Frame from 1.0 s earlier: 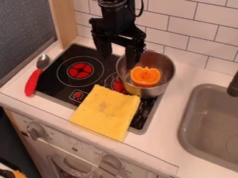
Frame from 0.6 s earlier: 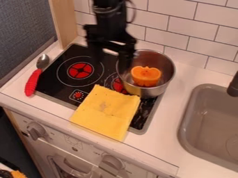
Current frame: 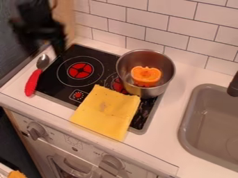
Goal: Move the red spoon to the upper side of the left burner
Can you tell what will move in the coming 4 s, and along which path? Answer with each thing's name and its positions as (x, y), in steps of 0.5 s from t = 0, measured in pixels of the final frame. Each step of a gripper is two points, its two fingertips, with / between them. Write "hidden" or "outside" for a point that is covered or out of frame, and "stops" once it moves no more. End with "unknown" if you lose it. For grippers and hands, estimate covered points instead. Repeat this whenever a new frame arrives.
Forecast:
red-handled spoon: (36, 75) (36, 75) (36, 75) (36, 75) (37, 76) (47, 71) (79, 52) (99, 57) (100, 64)
black robot gripper: (31, 56)/(61, 56) (16, 73)/(42, 74) (17, 78)/(44, 83) (20, 83)/(43, 87) (24, 87)/(40, 90) (34, 82)/(47, 84) (66, 61)/(79, 64) (86, 66)/(99, 70) (88, 66)/(105, 71)

